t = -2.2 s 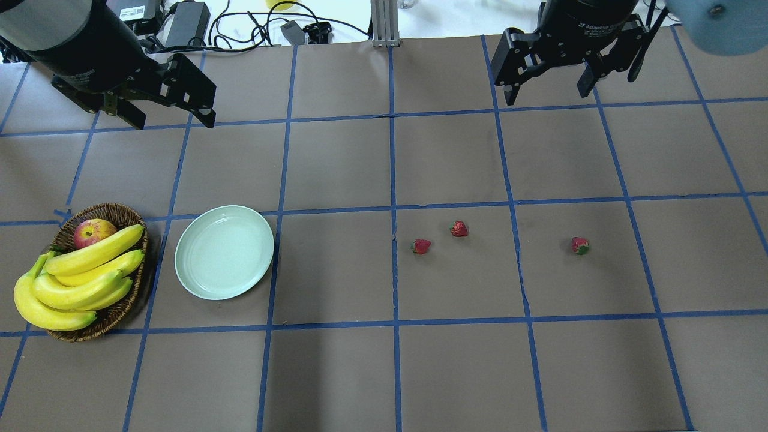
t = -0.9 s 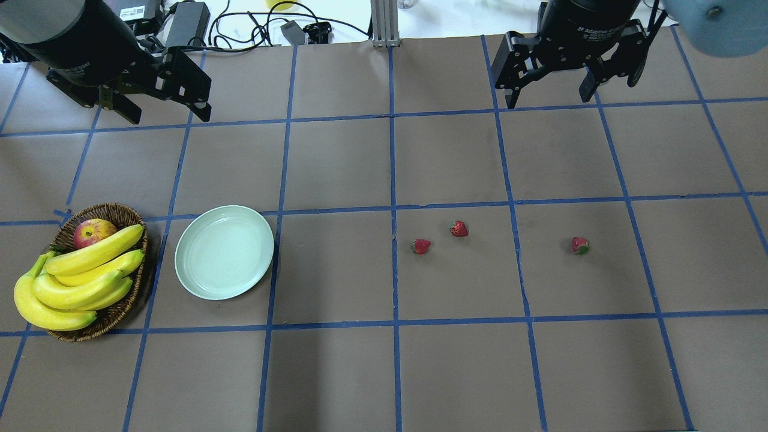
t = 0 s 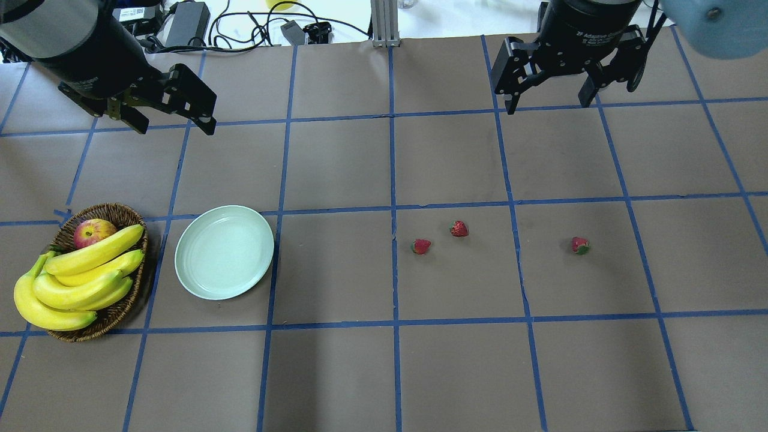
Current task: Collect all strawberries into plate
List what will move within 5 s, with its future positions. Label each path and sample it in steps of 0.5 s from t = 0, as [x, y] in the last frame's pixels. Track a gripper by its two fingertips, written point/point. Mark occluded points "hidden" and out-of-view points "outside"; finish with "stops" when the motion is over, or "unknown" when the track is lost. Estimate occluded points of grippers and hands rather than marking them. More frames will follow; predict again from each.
red strawberry: [421, 246] [421, 246] [421, 246] [421, 246] [417, 243] [394, 236] [358, 236] [344, 241] stops
robot's left gripper: [149, 129]/[211, 129] [153, 132]/[214, 133] [154, 131]/[215, 132] [152, 132]/[214, 133] [154, 140]/[215, 140] [155, 142]/[215, 143] [155, 142]/[215, 142] [141, 142]/[202, 141] [143, 145]/[200, 143] [199, 155]/[250, 157] [282, 189]/[325, 189]
robot's right gripper: [511, 110]/[578, 104] [469, 140]/[530, 134] [418, 211]/[465, 208] [403, 248]/[446, 246] [412, 249]/[432, 249] [387, 239]/[405, 240] [339, 239]/[358, 241] [334, 235]/[372, 236] [405, 210]/[449, 208] [437, 229]/[476, 226] [450, 234]/[465, 233]

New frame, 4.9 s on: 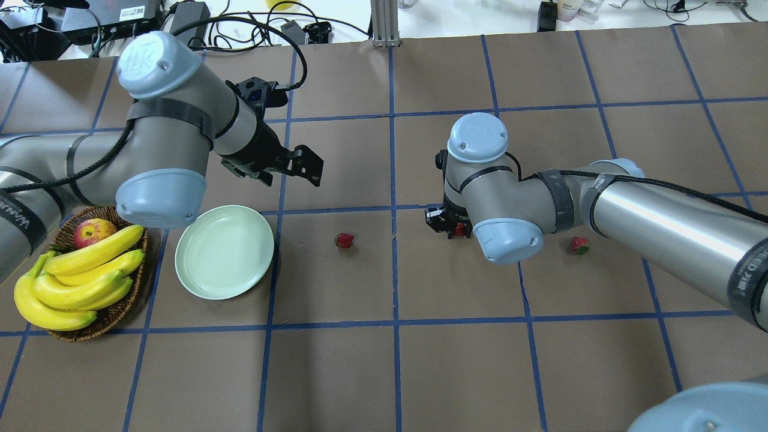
red strawberry: [344, 241] [344, 241] hidden hidden [348, 239] [353, 241] [353, 241] [350, 232] [301, 225] [239, 219] [205, 222]
red strawberry: [458, 228] [449, 216] [430, 220] [413, 223] [411, 224] [410, 224] [410, 224] [409, 224] [388, 233] [360, 245] [346, 251]
robot's left gripper: [273, 182]/[317, 181] [310, 213]/[348, 215] [320, 236]/[356, 239] [328, 250]/[356, 252] [338, 236]/[360, 237] [338, 236]/[361, 237] [343, 239]/[362, 241] [346, 235]/[359, 236] [303, 211]/[317, 212] [224, 207]/[238, 210] [200, 223]/[214, 226]
robot's right gripper: [449, 235]/[467, 234] [435, 220]/[451, 220] [410, 221]/[426, 224] [401, 227]/[416, 230] [399, 227]/[414, 231] [398, 228]/[414, 231] [398, 228]/[414, 231] [397, 228]/[413, 231] [386, 235]/[402, 238] [343, 248]/[358, 252] [331, 248]/[367, 255]

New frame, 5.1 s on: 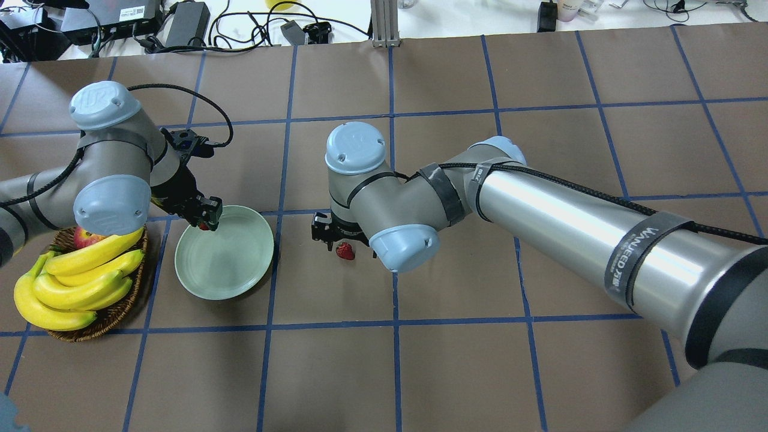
red strawberry: [205, 223] [220, 233] [222, 234] hidden hidden hidden hidden hidden hidden hidden [222, 234]
red strawberry: [346, 251] [346, 251] [346, 251] [346, 253] [346, 254] [344, 252] [341, 253] [341, 253] [314, 239] [276, 221] [222, 223]
red strawberry with green top: hidden [580, 246] [580, 246] [580, 246] [580, 246] [573, 241] [537, 230] [445, 236] [414, 242] [393, 244] [361, 250]
robot's left gripper: [200, 224]/[214, 227] [194, 215]/[229, 218] [262, 211]/[298, 206] [322, 245]/[356, 232] [332, 268]/[363, 255] [328, 256]/[359, 245] [325, 259]/[348, 251] [332, 257]/[349, 251] [329, 248]/[343, 243] [271, 224]/[286, 221] [216, 222]/[232, 222]
robot's right gripper: [334, 246]/[374, 252] [411, 210]/[458, 215] [503, 206]/[550, 206] [561, 229]/[604, 225] [560, 252]/[597, 248] [570, 248]/[586, 247] [533, 230]/[548, 230] [434, 239]/[449, 242] [401, 244]/[416, 247] [382, 246]/[397, 250] [348, 253]/[364, 256]

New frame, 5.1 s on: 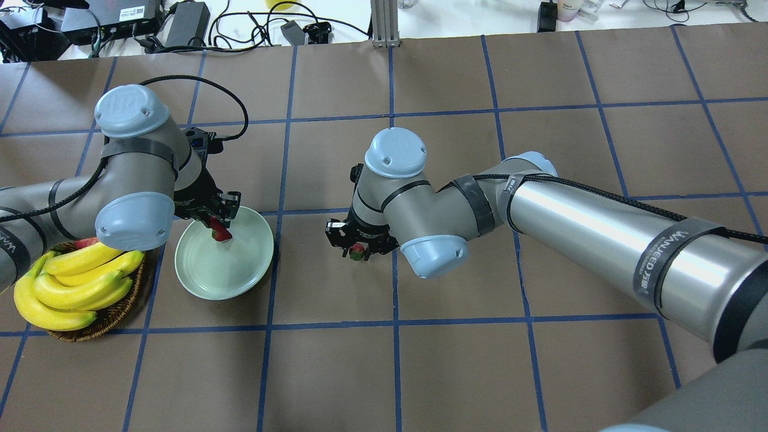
red strawberry: [216, 223] [213, 235] [226, 255] [240, 274] stops
red strawberry with green top: [358, 251] [339, 243] [338, 240] [337, 237] [338, 237] [338, 238] hidden hidden hidden hidden hidden
robot's left gripper: [214, 224]/[229, 223] [207, 234]/[223, 234] [216, 230]/[238, 230] [264, 215]/[287, 219] [307, 229]/[326, 237] [322, 235]/[338, 244] [326, 235]/[347, 249] [329, 234]/[347, 246] [332, 238]/[343, 245] [306, 217]/[318, 225] [226, 208]/[240, 213]
robot's right gripper: [345, 252]/[364, 256] [345, 227]/[392, 229] [391, 181]/[448, 178] [464, 138]/[530, 134] [502, 108]/[569, 104] [504, 101]/[570, 97] [501, 101]/[568, 98] [501, 101]/[568, 97] [505, 95]/[573, 91] stops

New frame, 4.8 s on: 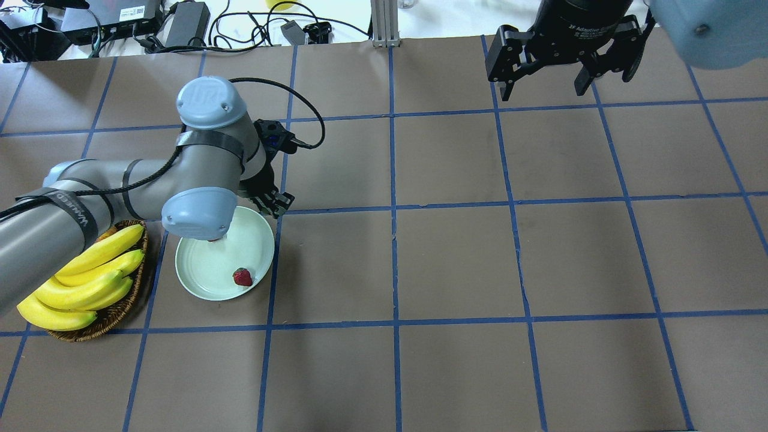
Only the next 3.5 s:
red strawberry with green top: hidden hidden [211, 254] [199, 263] stops
robot's left gripper: [263, 209]/[276, 215] [212, 226]/[227, 230] [210, 233]/[235, 239] [177, 182]/[211, 189] [179, 130]/[223, 136] [167, 120]/[223, 127] stops

